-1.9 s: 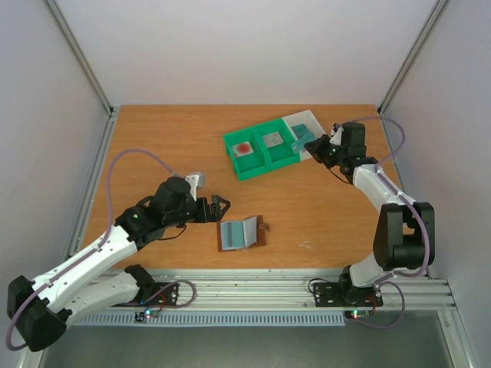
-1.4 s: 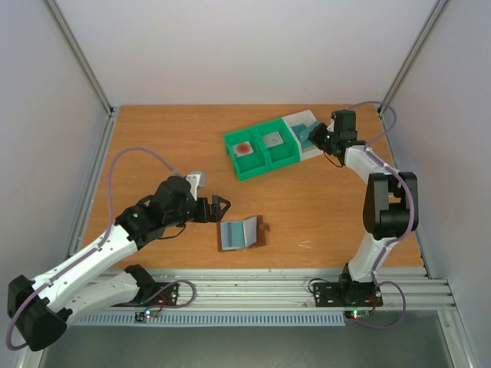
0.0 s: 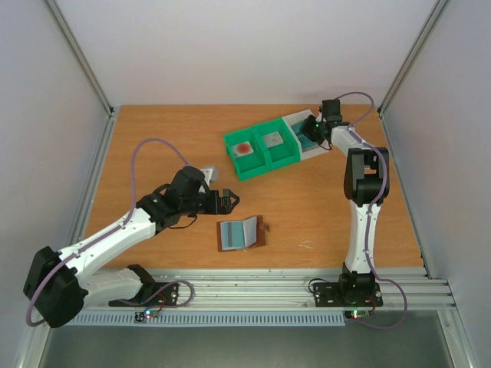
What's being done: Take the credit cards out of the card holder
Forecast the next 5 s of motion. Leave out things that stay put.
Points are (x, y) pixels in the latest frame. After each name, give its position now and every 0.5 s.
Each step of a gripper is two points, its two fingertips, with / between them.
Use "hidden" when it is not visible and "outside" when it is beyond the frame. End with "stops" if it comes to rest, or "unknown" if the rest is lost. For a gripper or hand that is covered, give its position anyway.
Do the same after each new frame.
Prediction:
robot's left gripper: (213, 199)/(237, 200) (215, 198)/(238, 197) (213, 202)/(235, 199) (209, 207)/(231, 203) (212, 217)/(231, 211) (217, 227)/(231, 221) (219, 230)/(232, 224) (220, 229)/(232, 223) (223, 230)/(233, 222) stops
robot's right gripper: (300, 128)/(303, 129) (300, 128)/(305, 129) (301, 131)/(306, 132) (288, 153)/(293, 154) (263, 180)/(270, 179) (241, 214)/(246, 211) (238, 226)/(242, 224) (239, 230)/(243, 229) stops

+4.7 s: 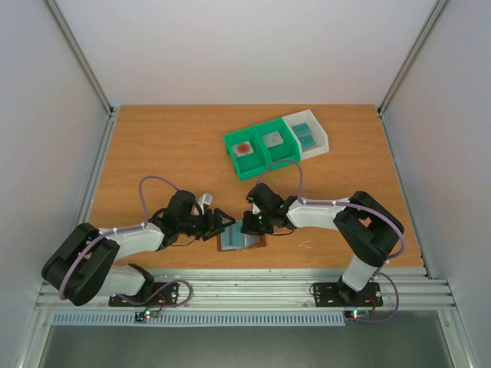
robot's left gripper: (224, 229)/(234, 222) (229, 227)/(233, 224) (230, 225)/(230, 225) (226, 227)/(230, 226) (233, 227)/(237, 225) (239, 228)/(244, 226) (239, 228)/(246, 225) (235, 231)/(242, 228) (234, 233)/(241, 230) (234, 233)/(241, 230) (238, 234)/(243, 232)
robot's right gripper: (241, 231)/(242, 231) (241, 231)/(241, 231) (241, 232)/(245, 231) (243, 239)/(245, 238) (244, 236)/(245, 236) (256, 227)/(257, 226) (261, 224)/(263, 223) (254, 226)/(256, 225) (251, 231)/(253, 231) (256, 236)/(257, 236) (256, 236)/(257, 236)

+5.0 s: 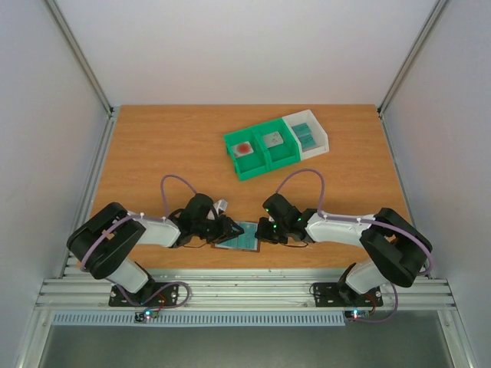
teal VIP credit card: (246, 236) (247, 236) (247, 236) (241, 235) (233, 233) (227, 228) (229, 219) (229, 215) (231, 224) (235, 240) (237, 247)
robot's left gripper: (238, 234)/(243, 232) (240, 235)/(242, 234) (239, 235)/(239, 235) (234, 235)/(234, 235) (227, 231)/(227, 231) (220, 228)/(220, 228) (221, 219)/(221, 219) (221, 213)/(221, 213) (213, 217)/(220, 214) (219, 232)/(224, 234) (227, 237)/(229, 238)
robot's right gripper: (256, 236)/(257, 236) (256, 236)/(257, 236) (256, 236)/(256, 236) (256, 235)/(256, 235) (256, 235)/(256, 235) (250, 230)/(254, 229) (232, 223)/(241, 222) (231, 221)/(233, 220) (238, 229)/(238, 229) (246, 246)/(246, 246) (248, 252)/(248, 252)

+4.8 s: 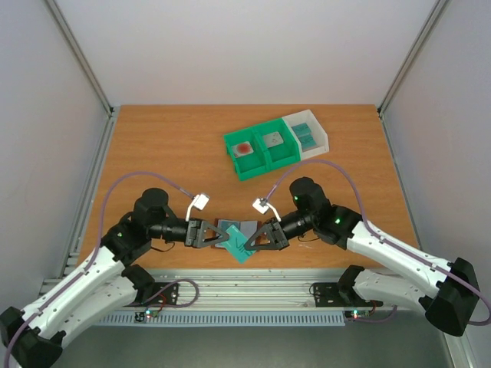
teal VIP credit card: (237, 244) (238, 250) (238, 247) (239, 236) (231, 203) (226, 198) (223, 196) (222, 197) (222, 199) (223, 197) (249, 168)
robot's left gripper: (224, 235)/(227, 237) (229, 237)/(230, 237) (231, 237)/(231, 237) (229, 223)/(229, 223) (216, 196)/(216, 196) (210, 194)/(210, 194) (207, 193)/(207, 193) (207, 194)/(207, 194) (205, 194)/(205, 194) (196, 203)/(205, 193) (192, 208)/(209, 200)
robot's right gripper: (246, 248)/(246, 248) (248, 255)/(248, 255) (248, 255)/(247, 252) (241, 240)/(245, 227) (230, 214)/(235, 211) (234, 202)/(236, 202) (236, 200)/(237, 200) (236, 200)/(237, 200) (234, 204)/(234, 204) (236, 203)/(236, 203) (258, 173)/(258, 173)

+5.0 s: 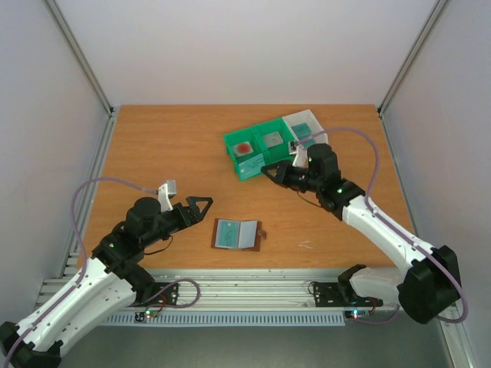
teal VIP credit card: (252, 166) (282, 137) (306, 127) (306, 122) (301, 124) (300, 124) (300, 125) (301, 126) (304, 130) stops
robot's left gripper: (192, 208)/(210, 201) (193, 211)/(213, 208) (195, 214)/(216, 211) (198, 215)/(220, 211) (205, 209)/(227, 205) (206, 209)/(228, 204) (206, 209)/(227, 204) (204, 208)/(227, 204) (199, 214)/(224, 211) (195, 212)/(219, 209) (200, 224)/(219, 221)
robot's right gripper: (261, 170)/(261, 170) (291, 134)/(291, 134) (312, 127)/(312, 127) (311, 119)/(311, 119) (306, 122)/(306, 122) (306, 123)/(307, 123) (307, 123)/(309, 123) (309, 124)/(311, 124) (310, 125)/(315, 126) (305, 135)/(311, 135) (283, 175)/(289, 175)

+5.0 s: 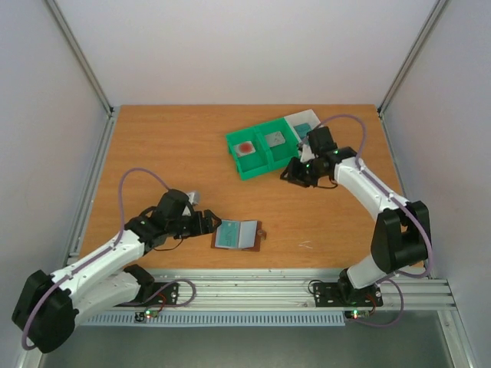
robot's left gripper: (201, 226)/(219, 222) (214, 231)/(223, 228) (219, 234)/(223, 232) (220, 237)/(222, 235) (218, 236)/(223, 234) (219, 236)/(223, 234) (218, 237)/(221, 235) (222, 237)/(224, 236) stops
robot's right gripper: (281, 178)/(286, 178) (254, 208)/(259, 207) (237, 224)/(241, 223) (240, 233)/(243, 232) (239, 234)/(241, 233) stops

